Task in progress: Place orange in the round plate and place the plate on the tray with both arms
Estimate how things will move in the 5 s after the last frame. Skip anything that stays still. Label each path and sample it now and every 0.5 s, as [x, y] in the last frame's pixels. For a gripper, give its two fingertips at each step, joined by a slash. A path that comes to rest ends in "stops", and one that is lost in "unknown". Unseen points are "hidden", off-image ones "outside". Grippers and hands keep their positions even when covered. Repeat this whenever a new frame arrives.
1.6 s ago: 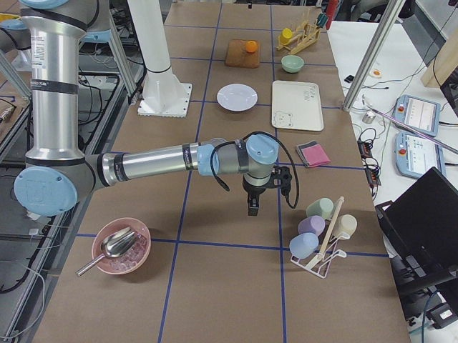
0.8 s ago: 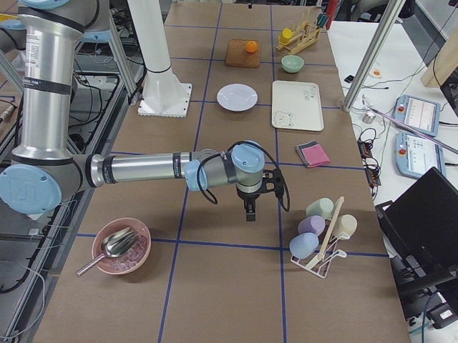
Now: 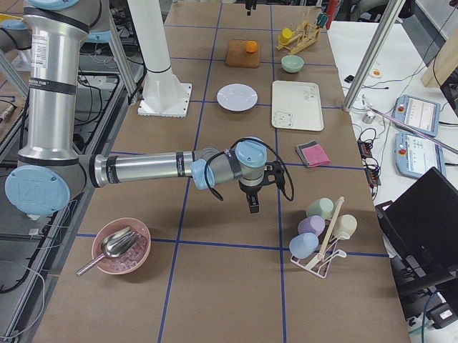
orange: [251, 46] [251, 46] [251, 46] [251, 46] [251, 47] [251, 47] [251, 48] [249, 53] [246, 66] [243, 78] [242, 87]
robot's left gripper: [255, 11]/[249, 16] [256, 21]/[250, 26] [259, 35]/[252, 42] [258, 40]/[251, 47] [256, 43]/[249, 49] [255, 44]/[247, 50] [253, 46]/[247, 51] [255, 49]/[249, 54] [256, 60]/[253, 65] [244, 75]/[241, 81] [243, 87]/[240, 94]

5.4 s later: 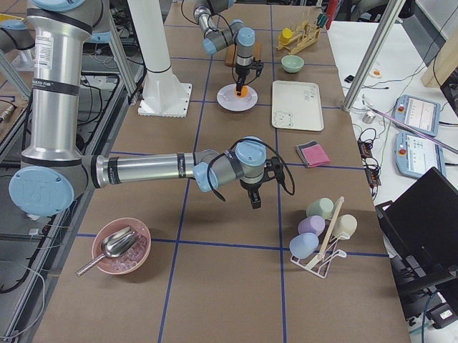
robot's left gripper: [242, 88]/[239, 96] [241, 89]/[238, 97] [239, 91]/[236, 99] [239, 92]/[236, 100] [239, 91]/[236, 100] [241, 84]/[236, 93] [251, 61]/[245, 68] [256, 55]/[251, 62] [259, 52]/[254, 59] [266, 43]/[261, 51] [270, 37]/[265, 44]
robot's right gripper: [248, 182]/[254, 204] [247, 181]/[253, 203] [246, 182]/[251, 203] [245, 180]/[251, 202] [246, 179]/[252, 201] [245, 173]/[252, 195] [246, 159]/[253, 180] [253, 138]/[261, 156] [260, 118]/[262, 136] [249, 102]/[246, 119] [238, 92]/[233, 108]

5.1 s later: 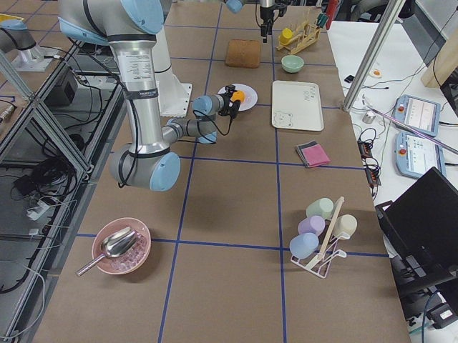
orange: [238, 96] [238, 96] [238, 96] [239, 95] [239, 95] [239, 95] [239, 95] [243, 91] [252, 82] [278, 84] [299, 92]
round white plate: [237, 97] [237, 97] [238, 97] [238, 96] [238, 96] [238, 96] [239, 95] [242, 91] [248, 82] [274, 84] [295, 92]
robot's right gripper: [236, 91]/[231, 108] [230, 94]/[225, 110] [232, 95]/[228, 110] [234, 96]/[231, 109] [235, 97]/[232, 109] [236, 98]/[233, 108] [237, 99]/[234, 108] [236, 102]/[235, 103] [241, 91]/[241, 92] [267, 90]/[267, 91] [289, 99]/[288, 100]

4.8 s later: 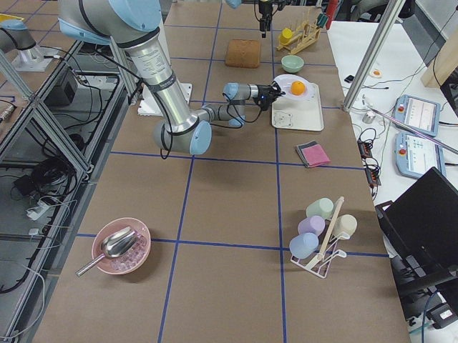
orange: [298, 88] [302, 99] stops
round white plate: [293, 88] [297, 98] stops
robot's left gripper: [269, 33]/[264, 39] [269, 32]/[264, 39] [269, 32]/[264, 39] [268, 32]/[264, 39] [267, 31]/[263, 38] [267, 26]/[261, 33] [268, 16]/[261, 23] [264, 2]/[257, 9] outside/[254, 5] stops
robot's right gripper: [285, 94]/[284, 95] [289, 104]/[288, 105] [286, 97]/[280, 107] [272, 92]/[265, 107] [274, 106]/[271, 124] [271, 143]/[277, 161] [265, 184]/[276, 201] [264, 204]/[279, 223] [261, 208]/[275, 227] [259, 206]/[273, 226] [258, 202]/[272, 223]

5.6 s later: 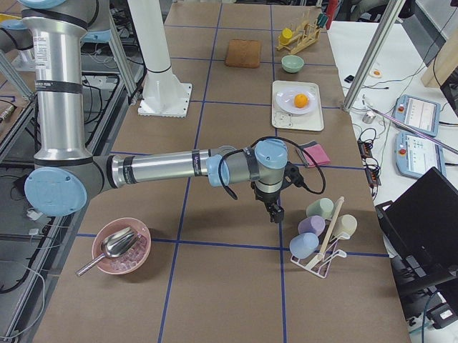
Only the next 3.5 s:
robot's right gripper: [259, 200]/[272, 220] [259, 198]/[273, 218] [261, 195]/[275, 214] [262, 192]/[276, 212] [261, 188]/[275, 208] [256, 189]/[269, 209] stops

